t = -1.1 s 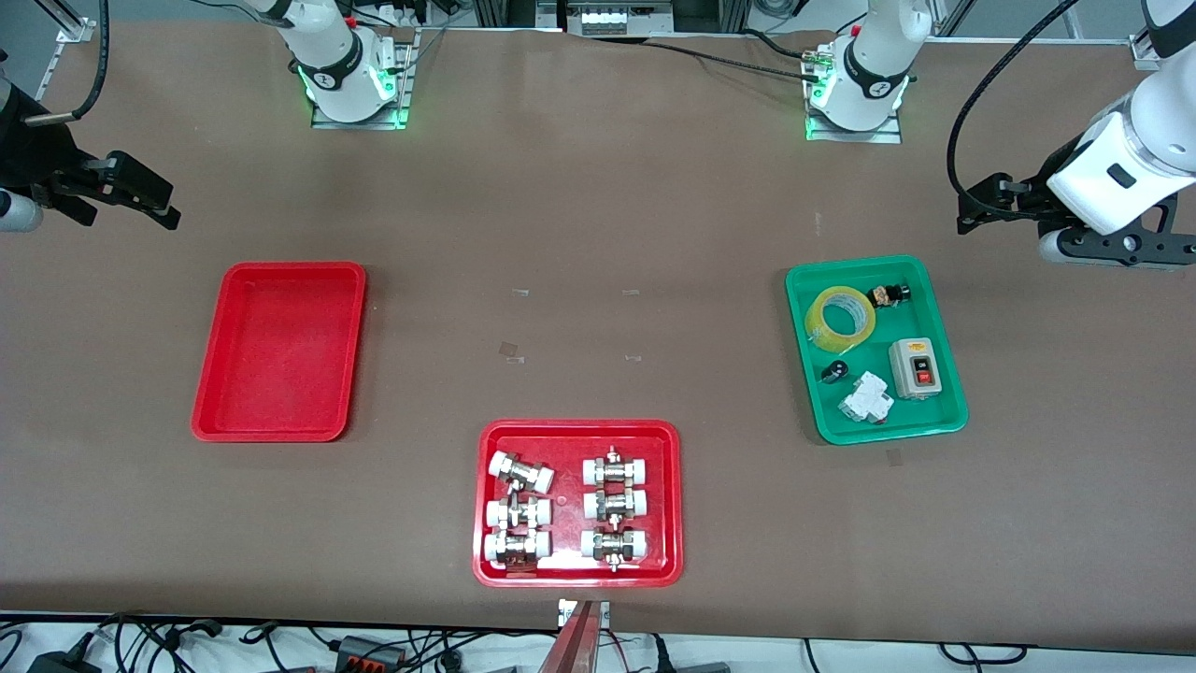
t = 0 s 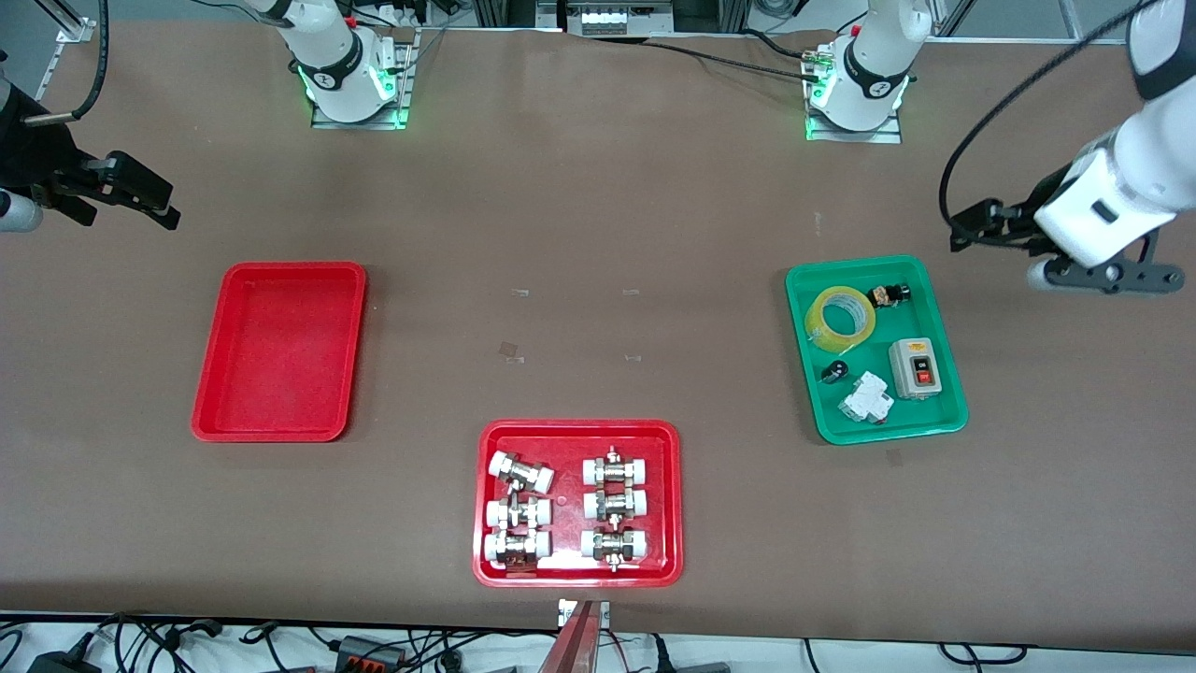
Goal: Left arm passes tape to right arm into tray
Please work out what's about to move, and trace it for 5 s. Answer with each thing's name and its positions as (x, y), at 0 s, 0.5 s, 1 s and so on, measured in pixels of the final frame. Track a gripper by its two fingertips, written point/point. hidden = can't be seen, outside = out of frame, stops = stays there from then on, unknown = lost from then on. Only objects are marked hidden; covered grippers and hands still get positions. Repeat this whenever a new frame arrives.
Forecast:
yellow tape roll: (839, 318) (839, 318) (839, 318) (839, 318) (839, 318) (838, 319) (838, 319) (849, 309) (860, 298) (695, 290) (570, 306)
robot's left gripper: (955, 243)/(1027, 248) (907, 330)/(967, 332) (875, 337)/(925, 336) (859, 326)/(907, 319) (847, 320)/(893, 309) (843, 318)/(884, 303) (854, 310)/(864, 306) (863, 311)/(873, 307) (898, 293)/(912, 289) (722, 265)/(736, 263) (579, 292)/(591, 289)
robot's right gripper: (95, 218)/(172, 223) (96, 219)/(172, 223) (95, 219)/(172, 223) (95, 219)/(172, 223) (95, 219)/(172, 223) (95, 219)/(172, 223) (92, 219)/(169, 223) (90, 219)/(166, 224) (84, 219)/(160, 226) (123, 228)/(193, 232) (204, 238)/(249, 234)

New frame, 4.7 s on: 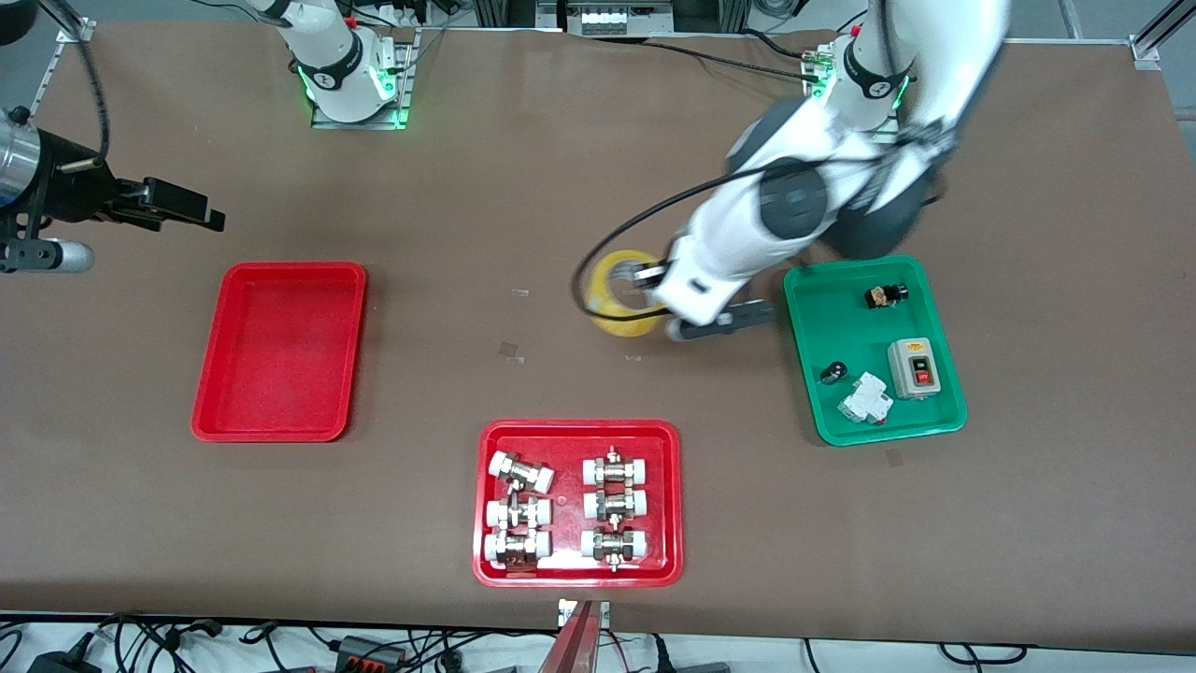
yellow tape roll: (628, 292) (539, 313) (500, 318) (483, 322) (475, 317) (474, 315) (469, 317) (390, 327) (325, 331) (298, 330) (290, 334)
robot's left gripper: (651, 283)/(664, 280) (561, 303)/(572, 299) (514, 305)/(524, 299) (502, 310)/(511, 304) (490, 297)/(499, 291) (491, 298)/(500, 292) (491, 301)/(502, 293) (524, 357)/(560, 328) (679, 376)/(728, 357) (864, 298)/(932, 303) (935, 267)/(1014, 267)
robot's right gripper: (164, 224)/(221, 224) (233, 251)/(274, 244) (339, 289)/(379, 277) (407, 311)/(447, 292) (432, 320)/(470, 301) (439, 324)/(466, 310) (441, 325)/(464, 312) (372, 337)/(391, 329) (284, 331)/(297, 325) (277, 330)/(285, 323) (256, 338)/(274, 324)

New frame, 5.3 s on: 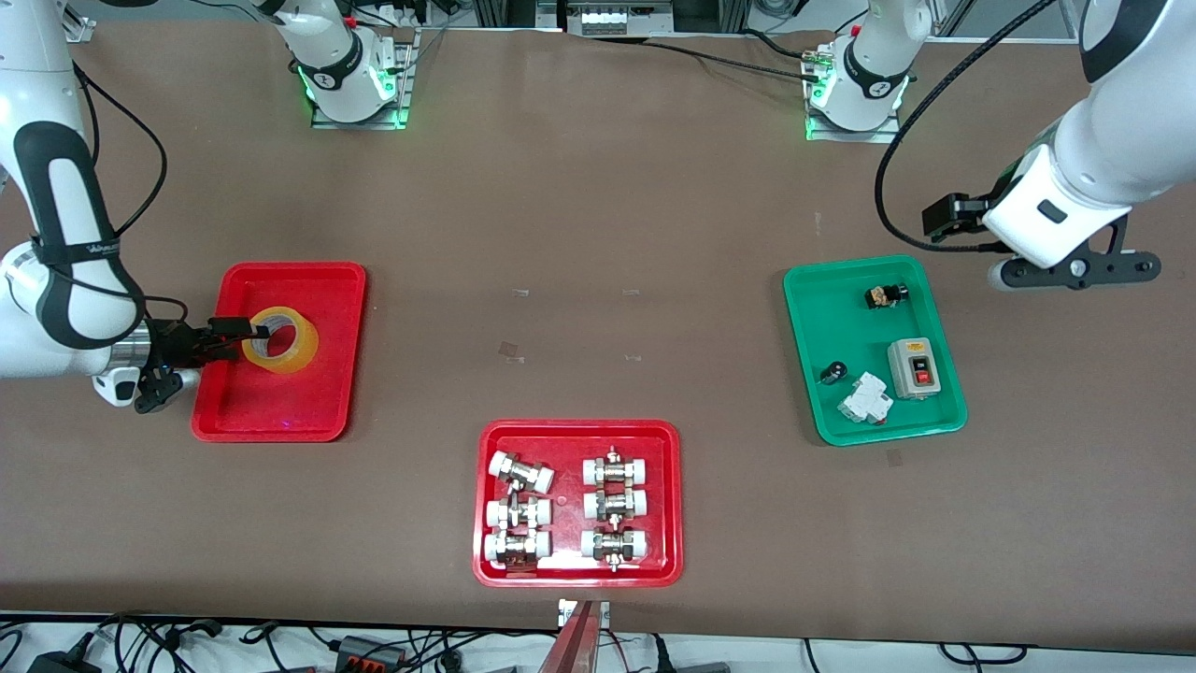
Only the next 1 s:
robot's left gripper: (935, 235)/(1016, 231) (950, 247)/(1029, 240) (979, 251)/(1056, 250)
robot's right gripper: (235, 352)/(264, 333) (196, 366)/(238, 341) (172, 309)/(233, 294)

